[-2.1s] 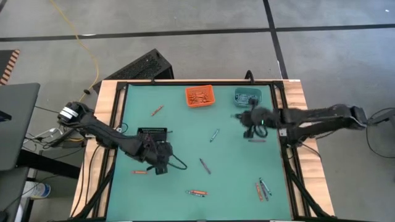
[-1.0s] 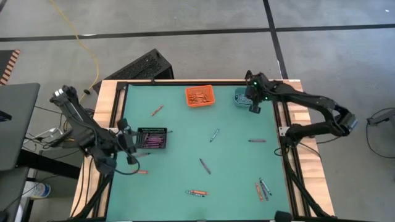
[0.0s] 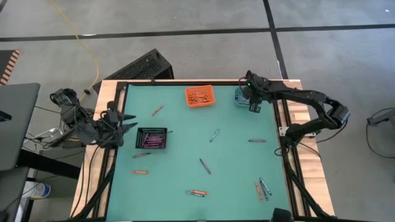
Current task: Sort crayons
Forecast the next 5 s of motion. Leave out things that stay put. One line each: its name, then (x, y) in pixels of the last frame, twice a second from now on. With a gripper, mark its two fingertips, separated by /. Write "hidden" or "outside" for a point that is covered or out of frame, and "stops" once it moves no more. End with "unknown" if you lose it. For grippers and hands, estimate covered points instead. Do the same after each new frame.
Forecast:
purple crayon: (257, 141) (257, 141) (257, 141) hidden hidden (257, 141) (249, 141) (214, 143) (178, 140) (155, 138) (154, 140)
robot's left gripper: (137, 117)/(138, 122) (138, 128)/(138, 133) stops
robot's right gripper: (253, 98)/(254, 94) (248, 105)/(250, 101) (252, 141)/(253, 137) (260, 148)/(261, 144) (255, 141)/(255, 138) (254, 142)/(254, 139) (252, 142)/(252, 142) (213, 144)/(213, 144) (166, 140)/(166, 140) (152, 140)/(152, 139) (162, 137)/(162, 132)

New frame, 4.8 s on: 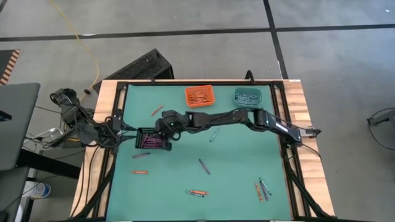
orange crayon: (259, 192) (259, 192) hidden hidden hidden hidden hidden hidden hidden (200, 101) (199, 99)
robot's right gripper: (153, 137)/(153, 133) (192, 147)/(192, 142) (233, 182)/(232, 177) (263, 193)/(266, 189) (263, 193)/(267, 190) (258, 197)/(261, 194) (257, 193)/(261, 190) (255, 189)/(257, 188) (233, 170)/(233, 170) (201, 116)/(201, 115) (196, 85)/(196, 85)

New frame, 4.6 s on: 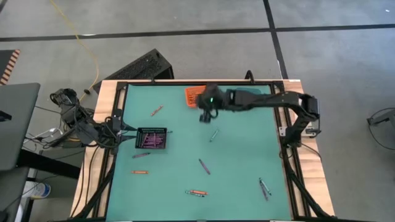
robot's left gripper: (138, 131)/(137, 136) (138, 131)/(137, 136) (138, 131)/(137, 136) (138, 131)/(137, 136) (138, 131)/(137, 136) (140, 127)/(140, 132) (141, 122)/(141, 126) (182, 155)/(181, 161) (207, 172)/(205, 177) (207, 162)/(204, 167) (201, 159)/(200, 161)
robot's right gripper: (197, 104)/(197, 104) (197, 86)/(197, 85) (200, 91)/(200, 89) (203, 98)/(203, 96) (217, 150)/(217, 146) (227, 185)/(227, 182) (226, 183)/(226, 179) (221, 175)/(221, 172) (224, 181)/(224, 178) stops

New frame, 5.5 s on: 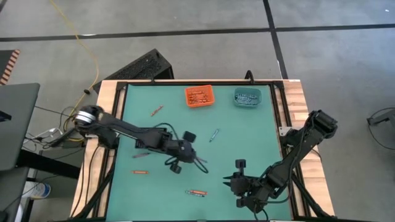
purple crayon: (199, 158) (181, 166) (174, 180) (172, 186) (172, 182) (168, 170) (161, 155) (153, 139) stops
robot's left gripper: (195, 155)/(195, 155) (165, 142)/(165, 142) (172, 176)/(171, 176) (172, 182)/(170, 187) (171, 183)/(171, 183) (168, 166)/(168, 166) (152, 139)/(152, 140) (154, 132)/(154, 134) (157, 132)/(158, 135) (193, 133)/(193, 136) (213, 131)/(215, 133)
robot's right gripper: (224, 181)/(224, 178) (223, 182)/(223, 179) (221, 178)/(221, 175) (220, 176)/(220, 173) (220, 176)/(220, 173) (220, 177)/(220, 173) (220, 177)/(220, 173) (220, 177)/(220, 173) (219, 176)/(220, 173) (218, 174)/(219, 171) (221, 179)/(221, 176)

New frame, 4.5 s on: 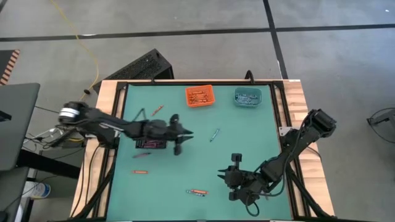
blue crayon: (214, 135) hidden hidden hidden (226, 141) (228, 141) (230, 141) (230, 139) (228, 132) (226, 125) (232, 110)
robot's left gripper: (193, 133)/(193, 136) (213, 131)/(215, 133) (215, 129)/(216, 132) (222, 136)/(224, 138) (225, 141)/(227, 143) (226, 138)/(229, 144) (225, 139)/(228, 145) (226, 144)/(226, 145) (227, 142)/(227, 143) (225, 127)/(225, 128) (235, 104)/(235, 104)
robot's right gripper: (218, 174)/(219, 171) (221, 179)/(221, 176) (222, 181)/(222, 178) (222, 181)/(222, 177) (222, 181)/(222, 177) (222, 180)/(222, 176) (222, 180)/(222, 176) (222, 180)/(222, 177) (222, 180)/(222, 177) (224, 184)/(224, 181) (248, 171)/(249, 168)

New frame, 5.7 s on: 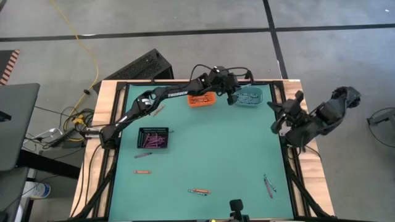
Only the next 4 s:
blue crayon: (244, 87) (244, 91) (245, 95) stops
robot's left gripper: (242, 88)/(242, 88) (245, 87)/(245, 88) (244, 84)/(246, 90) (217, 84)/(218, 90) (184, 101)/(186, 108) (167, 141)/(166, 149) (167, 147)/(166, 155) stops
robot's right gripper: (268, 103)/(268, 103) (269, 101)/(269, 101) (267, 103)/(267, 103) (255, 123)/(255, 123) (251, 175)/(251, 175) (267, 191)/(267, 191) (269, 187)/(272, 182) stops

